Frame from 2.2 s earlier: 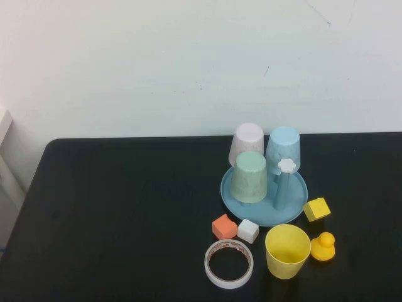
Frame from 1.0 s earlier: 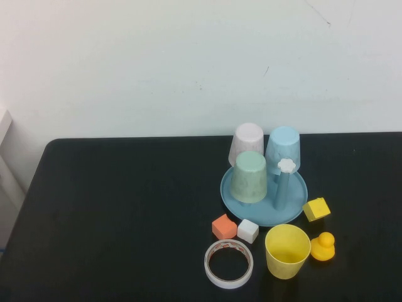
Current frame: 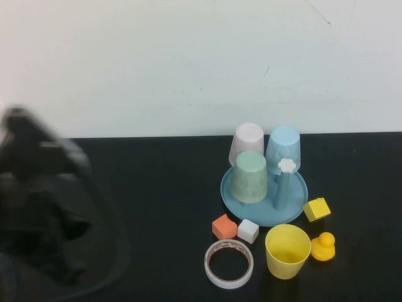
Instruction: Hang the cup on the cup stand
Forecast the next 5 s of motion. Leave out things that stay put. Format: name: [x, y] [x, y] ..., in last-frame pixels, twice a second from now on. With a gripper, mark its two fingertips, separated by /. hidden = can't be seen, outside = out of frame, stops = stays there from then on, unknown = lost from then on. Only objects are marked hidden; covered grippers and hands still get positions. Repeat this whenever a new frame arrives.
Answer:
yellow plastic cup: [287, 251] [287, 251] [287, 251] [287, 251] [280, 241] [262, 223] [254, 195] [253, 137] [279, 143] [279, 151] [280, 152]
robot's left gripper: [80, 221]/[80, 221] [181, 223]/[182, 224] [246, 212]/[271, 227] [267, 220]/[291, 232] [274, 257]/[277, 259] [279, 202]/[279, 203] [244, 213]/[245, 214] [245, 116]/[245, 116] [275, 122]/[275, 122] [278, 133]/[278, 133] [277, 131]/[278, 132]
robot's right gripper: outside outside outside outside outside outside outside outside [367, 177]/[370, 207] [296, 122]/[304, 158] [274, 111]/[288, 147]

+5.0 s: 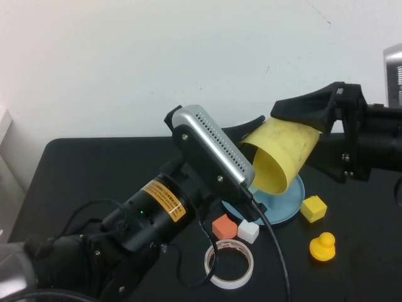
yellow plastic cup: [280, 152] [277, 147] [286, 111] [300, 110] [289, 127] [284, 144] [282, 158] [280, 172] [279, 182] stops
robot's left gripper: [277, 131]/[278, 132] [262, 121]/[277, 135] [238, 128]/[260, 150] [179, 242]/[180, 244] [137, 298]/[137, 298] outside outside outside outside outside outside
robot's right gripper: [274, 111]/[288, 147] [268, 117]/[279, 148] [273, 69]/[295, 77] [282, 92]/[310, 74] [270, 125]/[293, 109] [264, 139]/[286, 124] [263, 150]/[288, 135] [300, 101]/[304, 100] [395, 119]/[395, 119] outside outside

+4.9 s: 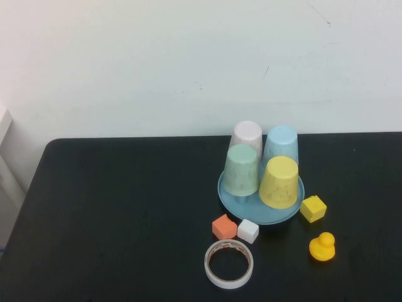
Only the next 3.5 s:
robot's left gripper: outside outside outside outside outside outside [26, 282]/[26, 282] outside

